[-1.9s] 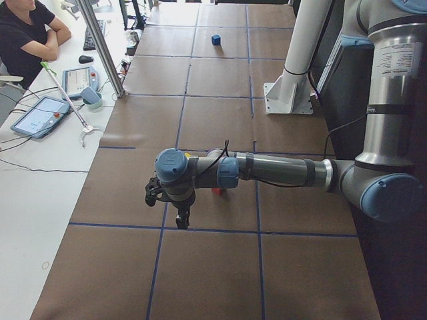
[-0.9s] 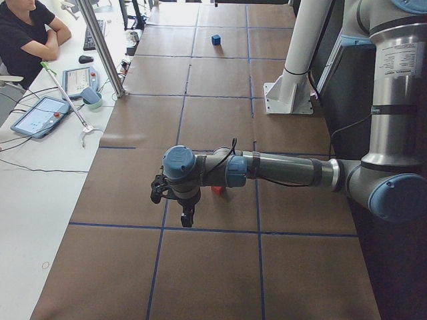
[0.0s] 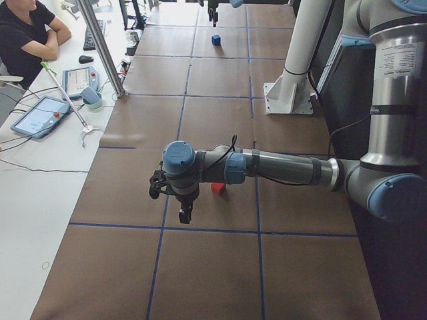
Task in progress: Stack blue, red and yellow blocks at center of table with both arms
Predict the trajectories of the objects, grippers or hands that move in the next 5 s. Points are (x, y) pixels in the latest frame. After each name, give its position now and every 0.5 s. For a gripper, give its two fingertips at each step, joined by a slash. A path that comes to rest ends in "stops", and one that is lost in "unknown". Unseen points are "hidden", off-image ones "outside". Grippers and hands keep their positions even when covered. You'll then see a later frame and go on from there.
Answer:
blue block: (216, 40) (216, 40) (216, 40) (216, 40) (213, 49) (211, 58) (210, 71) (211, 84) (211, 92) (212, 94) (213, 95)
robot's left gripper: (189, 219)/(193, 195) (188, 215)/(193, 191) (188, 214)/(193, 191) (188, 213)/(193, 189) (188, 212)/(193, 189) (188, 211)/(193, 188) (187, 209)/(193, 185) stops
robot's right gripper: (214, 28)/(211, 22) (218, 36)/(213, 30) (219, 41)/(213, 35) (219, 42)/(214, 37) (212, 43)/(209, 39) (210, 58)/(210, 53) (211, 81)/(212, 76) (210, 92)/(212, 87) (211, 95)/(212, 90) stops

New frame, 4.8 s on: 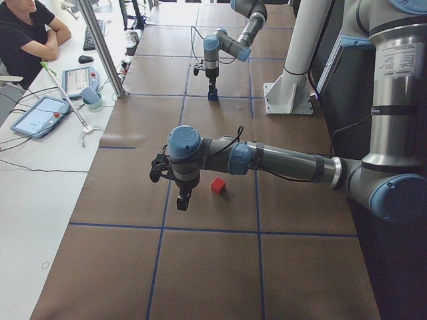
red block: (218, 186) (218, 186) (218, 186) (218, 186) (218, 186) (218, 186) (218, 186) (218, 186) (217, 184) (214, 165) (212, 145)
robot's left gripper: (186, 207)/(192, 184) (185, 203)/(193, 181) (191, 190)/(202, 172) (203, 190)/(215, 174) (212, 190)/(222, 175) (215, 193)/(225, 178) (216, 193)/(226, 179) (214, 192)/(224, 178) (215, 190)/(222, 180) (212, 178)/(217, 169) (207, 139)/(210, 131)
robot's right gripper: (212, 97)/(213, 90) (209, 92)/(210, 84) (207, 73)/(208, 66) (206, 62)/(208, 56) (206, 61)/(208, 55) (206, 61)/(209, 55) (207, 62)/(209, 56) (209, 63)/(211, 58) (209, 64)/(211, 58) (209, 61)/(210, 56) (208, 48)/(209, 43)

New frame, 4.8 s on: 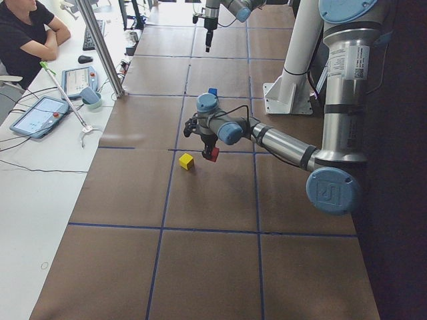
red block: (212, 154) (212, 131) (212, 108) (212, 85) stops
robot's left gripper: (210, 160)/(214, 151) (211, 110)/(213, 102) (213, 88)/(214, 81) (211, 87)/(212, 81) (210, 90)/(212, 84) (212, 90)/(214, 84) (212, 90)/(214, 84) (212, 90)/(214, 84) (212, 90)/(214, 84) (211, 90)/(214, 82) (207, 85)/(211, 74)
robot's right gripper: (208, 54)/(209, 48) (207, 41)/(207, 35) (208, 33)/(207, 27) stops

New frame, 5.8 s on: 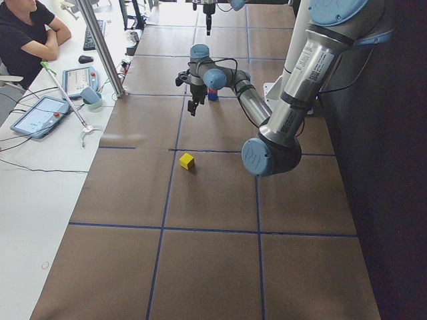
yellow block: (187, 161) (187, 161) (187, 161) (187, 161) (187, 161) (187, 161) (187, 158) (188, 153) (191, 138) (197, 111) (204, 85)
robot's left gripper: (194, 116)/(202, 105) (186, 141)/(197, 130) (184, 155)/(195, 144) (182, 160)/(192, 148) (179, 164)/(189, 152) (180, 165)/(190, 153) (181, 167)/(191, 155) (184, 164)/(190, 157) (183, 132)/(187, 124) (193, 95)/(195, 87) (201, 83)/(203, 76)

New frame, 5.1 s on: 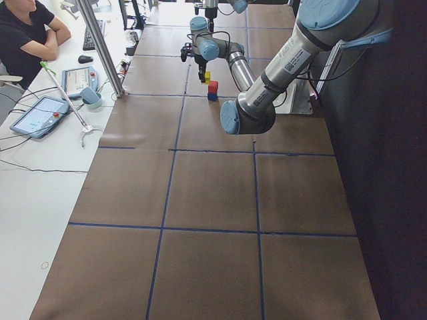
robot's left gripper: (203, 82)/(204, 76) (207, 83)/(208, 76) (210, 83)/(210, 76) (212, 83)/(212, 77) (212, 83)/(213, 76) (213, 83)/(213, 77) (212, 83)/(213, 76) (212, 83)/(213, 77) (211, 83)/(212, 77) (212, 82)/(214, 71) (213, 80)/(216, 68)

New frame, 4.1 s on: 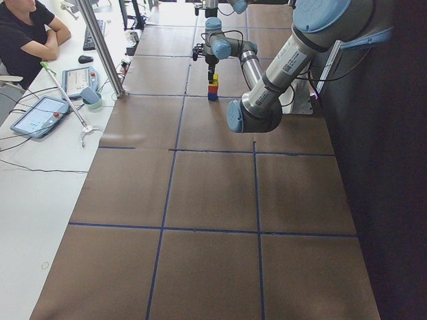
robot's left gripper: (211, 83)/(212, 76) (213, 80)/(214, 69) (212, 81)/(215, 69) (198, 102)/(204, 88) (185, 135)/(194, 119) (184, 175)/(193, 157) (204, 218)/(209, 195) (206, 227)/(211, 203) (206, 230)/(210, 206) (205, 230)/(209, 206) (202, 226)/(207, 203)
robot's right gripper: (211, 40)/(210, 35) (211, 40)/(210, 34) (206, 36)/(206, 30) (199, 24)/(198, 19) (197, 14)/(195, 9) (202, 8)/(200, 3) (206, 6)/(204, 1) (208, 8)/(205, 2) (211, 11)/(208, 6) (213, 9)/(211, 3) (213, 7)/(211, 1)

